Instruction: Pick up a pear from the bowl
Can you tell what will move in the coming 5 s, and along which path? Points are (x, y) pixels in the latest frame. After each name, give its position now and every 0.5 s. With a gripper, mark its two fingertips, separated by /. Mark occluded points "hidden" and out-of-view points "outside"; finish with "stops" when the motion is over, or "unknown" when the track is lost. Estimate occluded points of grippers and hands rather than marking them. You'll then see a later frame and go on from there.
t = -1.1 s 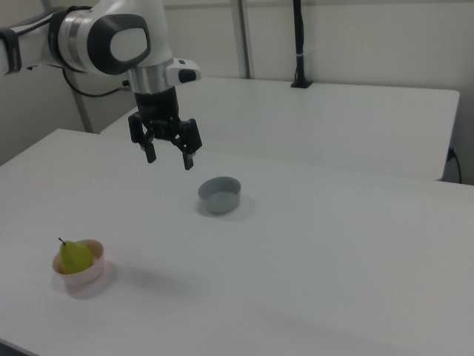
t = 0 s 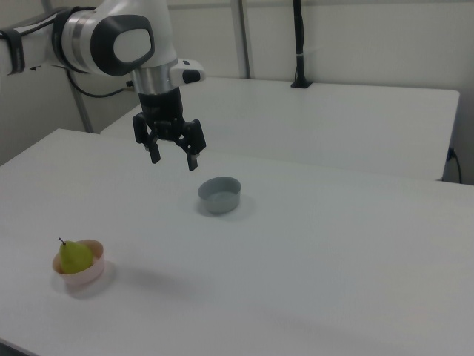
green pear: (76, 258) (76, 258) (76, 258) (76, 258) (76, 258) (76, 258) (76, 258) (76, 258) (76, 258) (76, 253) (78, 238)
gripper: (193, 169)/(159, 163) (190, 167)/(155, 161) (159, 176)/(122, 171) (110, 186)/(71, 184) (86, 199)/(47, 199) (79, 218)/(43, 219) (82, 237)/(47, 239) (87, 249)/(55, 252) (87, 257)/(59, 260) (86, 258)/(62, 261) (84, 240)/(60, 242)

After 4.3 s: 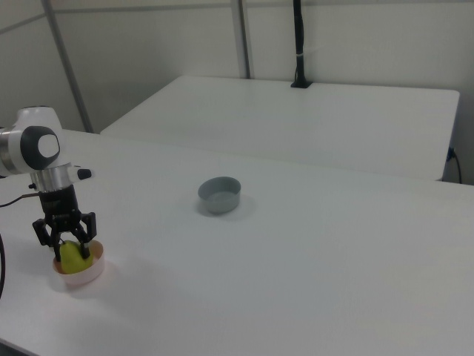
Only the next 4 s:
green pear: (76, 258) (78, 244) (80, 229) (90, 219) (122, 225) (154, 231) (179, 235) stops
gripper: (86, 258)/(62, 261) (85, 249)/(61, 251) (83, 222)/(57, 224) (108, 218)/(83, 218) (185, 213)/(163, 211) (187, 236)/(166, 234) (192, 235)/(161, 232) (202, 189)/(170, 186) (205, 162)/(172, 158)

